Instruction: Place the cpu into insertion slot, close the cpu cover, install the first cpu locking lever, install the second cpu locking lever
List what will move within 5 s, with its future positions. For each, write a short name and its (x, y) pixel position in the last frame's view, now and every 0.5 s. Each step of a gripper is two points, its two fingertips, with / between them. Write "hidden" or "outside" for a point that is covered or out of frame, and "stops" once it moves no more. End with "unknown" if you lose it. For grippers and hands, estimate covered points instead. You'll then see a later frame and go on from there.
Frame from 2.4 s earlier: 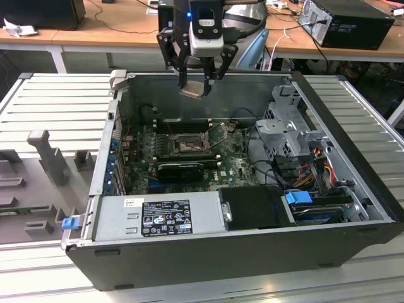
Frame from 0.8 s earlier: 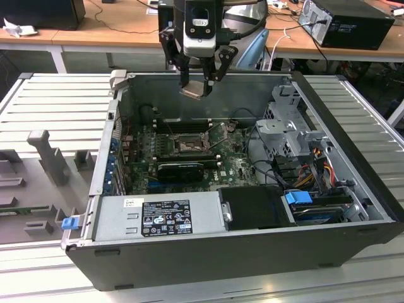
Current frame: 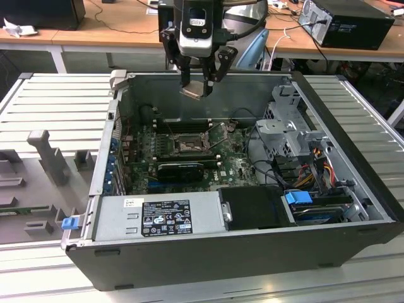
gripper: (206, 96)/(187, 88) (206, 96)/(188, 88) (206, 96)/(188, 88) (206, 97)/(189, 87) (206, 98)/(191, 88) (206, 99)/(192, 88) (205, 100)/(193, 88) (205, 100)/(194, 88) (205, 101)/(195, 89) stops

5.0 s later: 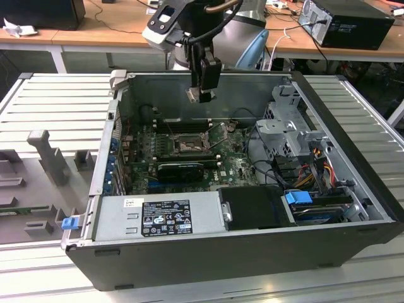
square silver CPU: (201, 94) (201, 96) (201, 99) (201, 101) (200, 104) (199, 107) (199, 111) (198, 115) (198, 120) (197, 123) (196, 126)
gripper: (204, 103)/(198, 90) (203, 104)/(199, 91) (202, 107)/(200, 93) (200, 110)/(199, 96) (201, 112)/(199, 99) (200, 116)/(198, 102) (199, 123)/(198, 109) (198, 127)/(197, 113) (198, 130)/(196, 116) (197, 134)/(195, 120) (197, 136)/(195, 122)

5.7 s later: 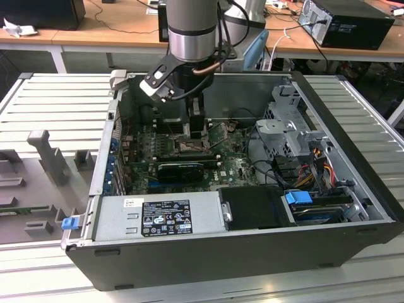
square silver CPU: (195, 129) (193, 131) (191, 134) (190, 137) (189, 140) stops
gripper: (195, 139)/(193, 126) (192, 140)/(191, 126) (191, 142)/(189, 129) (190, 146)/(188, 134) (189, 149)/(188, 136) (190, 150)/(188, 137) stops

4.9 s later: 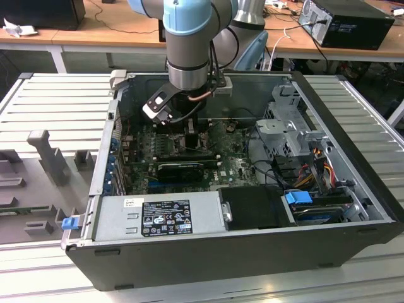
gripper: (190, 153)/(189, 138) (190, 151)/(189, 136) (190, 149)/(189, 134) (191, 147)/(189, 133) (190, 143)/(189, 135) (190, 139)/(190, 138) (190, 138)/(190, 138) (190, 138)/(190, 137) (190, 136)/(190, 136) stops

